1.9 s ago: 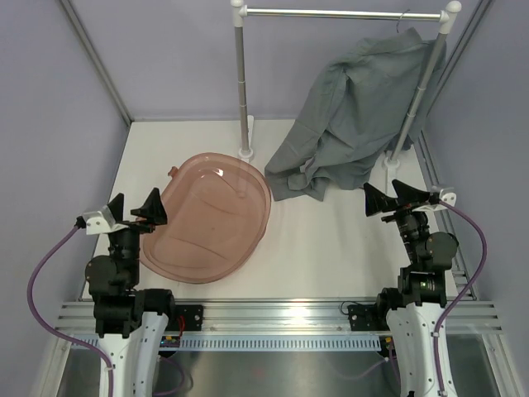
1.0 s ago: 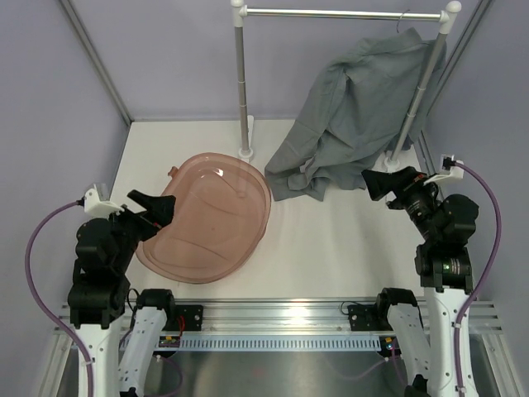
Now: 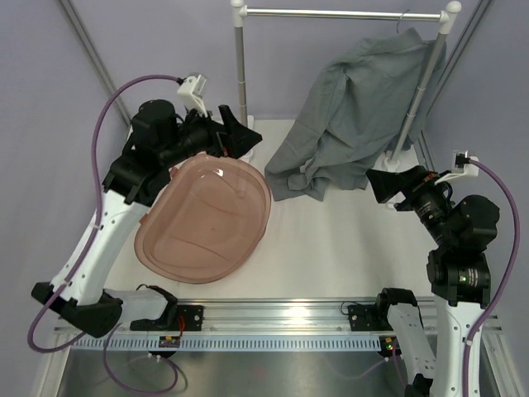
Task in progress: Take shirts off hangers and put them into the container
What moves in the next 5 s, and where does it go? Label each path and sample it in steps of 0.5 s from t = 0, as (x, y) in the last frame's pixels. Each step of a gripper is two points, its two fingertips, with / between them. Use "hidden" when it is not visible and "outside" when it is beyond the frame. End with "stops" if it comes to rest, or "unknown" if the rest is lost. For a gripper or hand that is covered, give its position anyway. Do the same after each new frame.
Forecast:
robot's left gripper: (235, 131)/(260, 135) (302, 81)/(318, 97) (339, 76)/(354, 98) (347, 68)/(365, 87) (328, 89)/(348, 113) (326, 54)/(351, 85) (322, 52)/(346, 76) (327, 50)/(351, 73) (338, 54)/(356, 73) (350, 70)/(350, 70) (352, 69)/(353, 70)
robot's right gripper: (370, 170)/(393, 173) (370, 182)/(394, 184) (370, 191)/(395, 190) (370, 194)/(396, 191) (370, 196)/(396, 192) (369, 198)/(395, 193) (366, 199)/(391, 193) stops

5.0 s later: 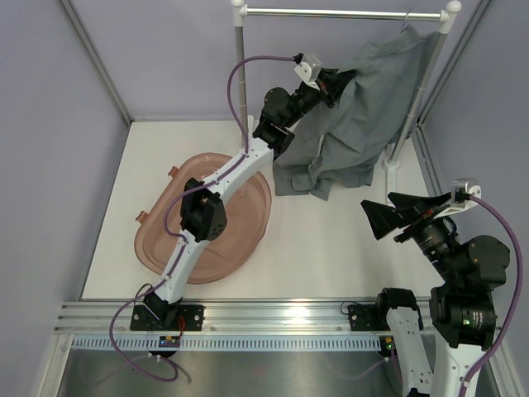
grey shirt: (359, 117) (357, 118) (343, 131) (327, 150) (315, 187) (303, 223) (303, 225) (303, 226) (307, 227) stops
grey hanger with metal hook: (395, 53) (395, 50) (375, 73) (352, 105) (341, 148) (329, 190) (328, 192) (328, 193) (335, 194) (343, 196) (347, 197)
robot's left gripper: (353, 69)/(353, 70) (352, 62)/(352, 62) (338, 78)/(339, 79) (307, 107)/(308, 108) (254, 160)/(255, 161) (277, 180)/(278, 180) (279, 178)/(280, 179) (280, 181)/(281, 181) (278, 179)/(282, 187) (261, 195)/(263, 198) (247, 168)/(248, 168)
robot's right gripper: (365, 200)/(391, 192) (365, 200)/(391, 192) (365, 200)/(390, 192) (367, 181)/(390, 178) (367, 145)/(376, 143) (342, 157)/(347, 151) (340, 163)/(347, 158) (335, 163)/(341, 160) (335, 162)/(335, 162) (350, 166)/(350, 166) (370, 178)/(370, 178)

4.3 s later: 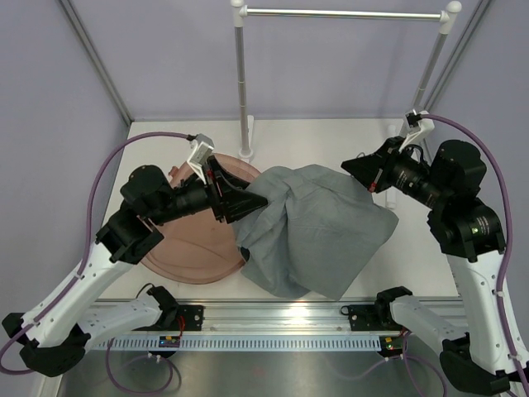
grey shirt: (311, 227) (310, 229) (309, 231) (308, 232) (311, 239) (316, 246) (315, 248) (314, 249) (311, 248) stops
grey hanger with metal hook: (342, 196) (345, 197) (349, 197) (352, 198) (347, 206) (342, 215) (338, 217) (333, 216) (320, 209) (306, 201) (295, 184)
robot's left gripper: (262, 190)/(268, 200) (253, 179)/(253, 179) (232, 171)/(232, 171) (233, 195)/(234, 195) (277, 166)/(281, 179) (299, 182)/(301, 190) (303, 192)/(303, 193) (298, 191)/(298, 191) (274, 183)/(274, 183) (259, 178)/(259, 179) (244, 180)/(244, 180)
robot's right gripper: (346, 163)/(346, 163) (363, 177)/(363, 177) (384, 173)/(384, 173) (382, 172)/(382, 172) (363, 182)/(363, 182) (360, 185)/(360, 185) (358, 183)/(358, 183) (342, 190)/(367, 183) (353, 207)/(379, 203) (344, 215)/(357, 216) (366, 207)/(366, 207)

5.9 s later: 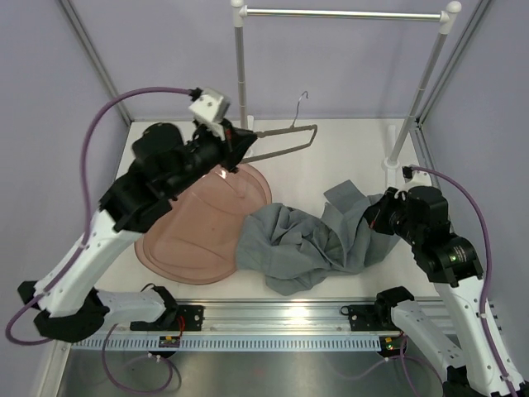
grey shirt: (312, 240) (312, 240) (311, 240) (311, 240) (311, 240) (311, 240) (311, 239) (309, 224) (289, 201) (268, 198) (266, 204)
grey hanger with metal hook: (272, 141) (276, 107) (281, 72) (286, 68) (289, 55) (288, 59) (295, 56) stops
robot's left gripper: (255, 134)/(255, 134) (267, 78)/(268, 79) (267, 65)/(267, 65) (264, 66)/(264, 66) (266, 46)/(266, 46) (266, 59)/(267, 59) (236, 58)/(270, 66) (177, 110)/(211, 116) (214, 206)/(231, 216) (200, 212)/(217, 229) (226, 195)/(241, 209)
robot's right gripper: (364, 211)/(364, 211) (356, 215)/(356, 215) (353, 212)/(353, 212) (348, 210)/(348, 210) (346, 210)/(346, 210) (346, 210)/(346, 210) (346, 209)/(346, 209) (339, 192)/(339, 192) (272, 131)/(272, 131) (235, 143)/(235, 143) (230, 150)/(230, 150)

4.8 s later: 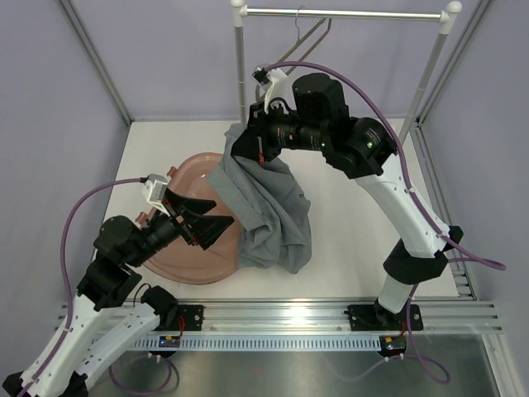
grey shirt: (265, 203) (266, 205) (223, 178) (193, 166) (181, 135) (174, 100) (180, 108) (190, 130) (195, 150) (188, 172) (178, 203)
robot's left gripper: (216, 203)/(233, 217) (245, 190)/(245, 190) (147, 86)/(147, 86) (119, 43)/(119, 43) outside outside outside outside (137, 48)/(138, 48) (127, 119)/(127, 119) (109, 173)/(109, 173)
robot's right gripper: (231, 150)/(231, 150) (230, 152)/(235, 149) (301, 193)/(327, 178) (301, 239)/(322, 228) (280, 249)/(298, 240) (281, 251)/(298, 242) (282, 253)/(299, 244) (286, 255)/(302, 247) stops

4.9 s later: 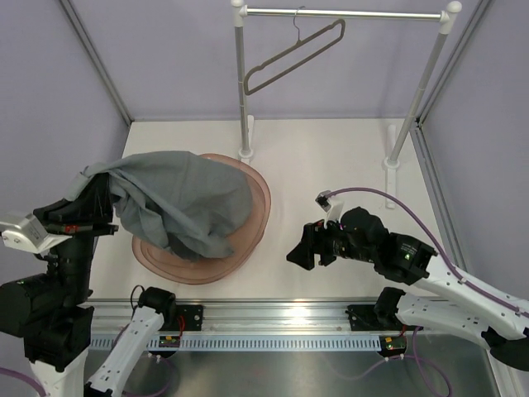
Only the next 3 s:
grey shirt: (176, 200) (192, 223) (202, 226) stops
robot's left gripper: (104, 167)/(105, 167) (161, 176)/(161, 176) (214, 205)/(215, 205) (209, 241)/(225, 231) (168, 221)/(190, 220) (152, 231)/(177, 229) (161, 232)/(183, 226)
robot's right gripper: (288, 256)/(305, 248) (284, 256)/(302, 247) (289, 254)/(308, 244) (289, 256)/(310, 246) (291, 254)/(313, 244) (329, 224)/(355, 227) (347, 226)/(369, 229)

